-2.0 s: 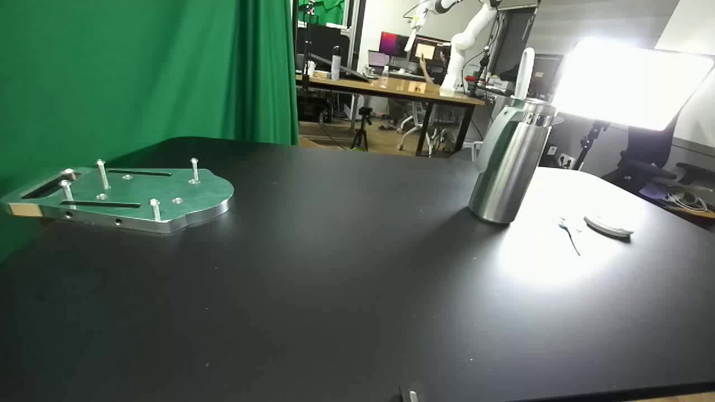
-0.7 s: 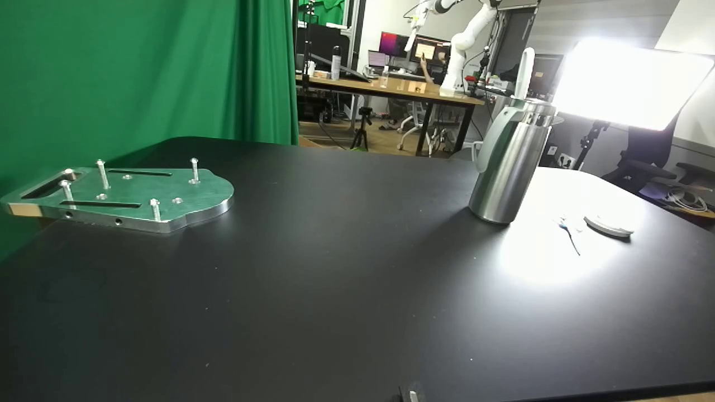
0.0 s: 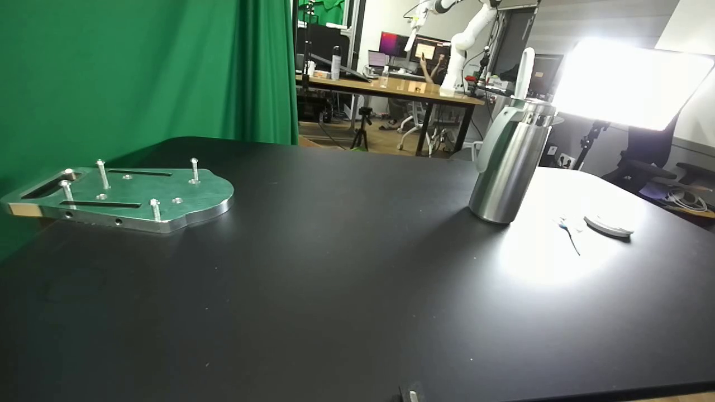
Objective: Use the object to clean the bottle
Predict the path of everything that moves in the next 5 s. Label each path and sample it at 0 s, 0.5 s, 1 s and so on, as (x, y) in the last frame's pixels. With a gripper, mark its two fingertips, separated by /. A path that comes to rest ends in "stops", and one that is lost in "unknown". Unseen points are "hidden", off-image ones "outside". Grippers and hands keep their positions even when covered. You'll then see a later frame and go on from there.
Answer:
white-handled bottle brush: (515, 127) (515, 127) (515, 127) (515, 127) (515, 127) (515, 127) (516, 127) (518, 125) (521, 120) (530, 98) (539, 72)
gripper: outside outside outside (630, 4)/(573, 2) (572, 52)/(520, 49) (552, 75)/(501, 72) (543, 85)/(507, 83) (528, 91)/(519, 90) (548, 79)/(539, 78) (570, 37)/(561, 36) outside

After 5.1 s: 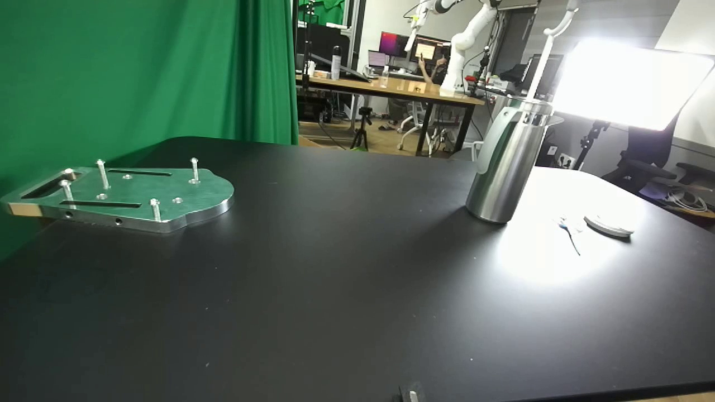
stainless steel bottle with grey handle: (508, 161) (511, 161) (532, 168) (546, 171) stops
white-handled bottle brush: (541, 66) (547, 86) (563, 112) (573, 130) (575, 122) (580, 94) (586, 60) (589, 58) (591, 79) (591, 102) (589, 111)
gripper: outside (601, 18)/(591, 17) (616, 52)/(607, 51) (618, 78)/(608, 77) (616, 72)/(606, 71) (630, 19)/(620, 18) outside outside (658, 4)/(649, 2) (656, 34)/(647, 32) (645, 67)/(636, 65)

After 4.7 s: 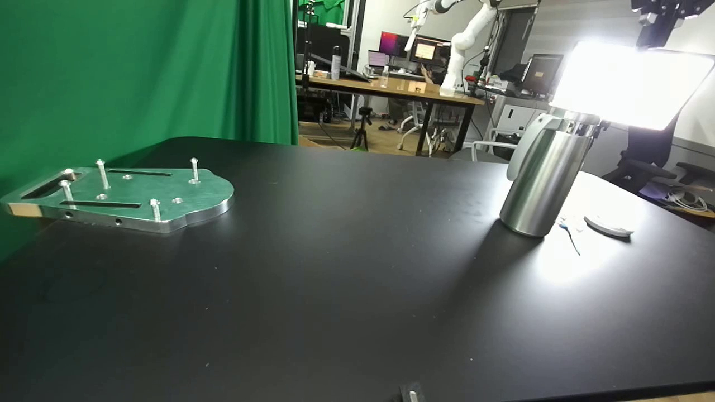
white-handled bottle brush: (591, 109) (588, 112) (584, 114) (583, 82) (591, 35) (600, 40) (608, 71) (601, 95) (581, 116) (581, 107) (584, 93)
gripper: (653, 48)/(644, 46) (642, 73)/(633, 71) (637, 67)/(628, 66) (641, 11)/(632, 10) outside outside (684, 3)/(674, 1) (663, 38)/(654, 36) (637, 68)/(629, 67) (628, 83)/(620, 82) (630, 57)/(621, 55)

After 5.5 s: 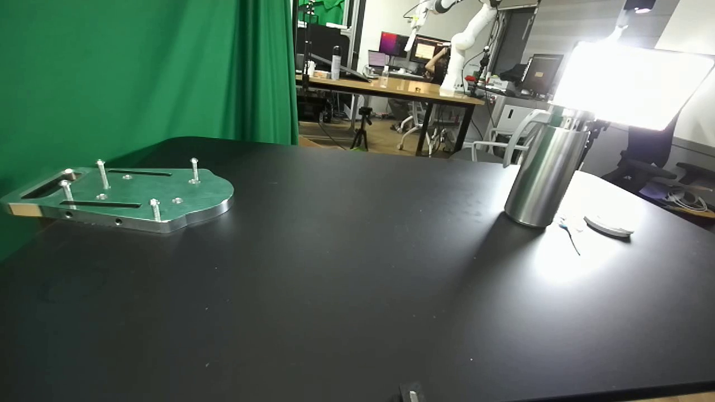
white-handled bottle brush: (587, 80) (584, 94) (582, 109) (580, 124) (579, 139) (583, 129) (589, 102) (595, 77) (597, 93) (590, 115) (583, 133)
gripper: (641, 10)/(632, 9) (640, 17)/(633, 16) (630, 54)/(623, 53) (626, 85)/(619, 85) (624, 104)/(617, 103) (624, 92)/(617, 92) (637, 34)/(630, 33) (650, 1)/(643, 1) (648, 25)/(641, 24) (637, 60)/(630, 59) (625, 87)/(619, 86)

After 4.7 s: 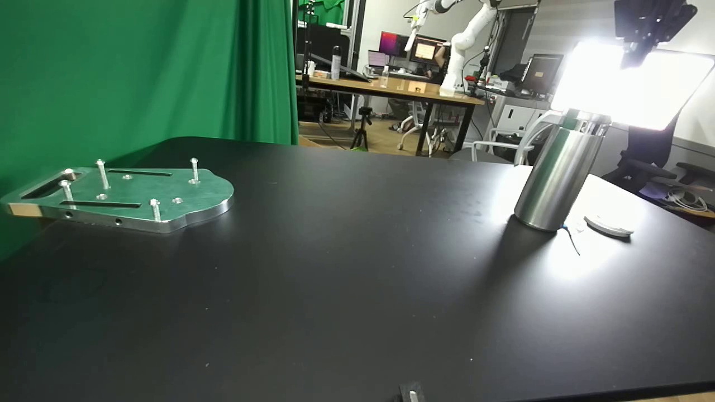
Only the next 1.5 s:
white-handled bottle brush: (588, 122) (580, 138) (577, 145) (575, 145)
gripper: (632, 70)/(626, 69) (622, 95)/(616, 95) (618, 106)/(612, 105) (634, 99)/(608, 96)

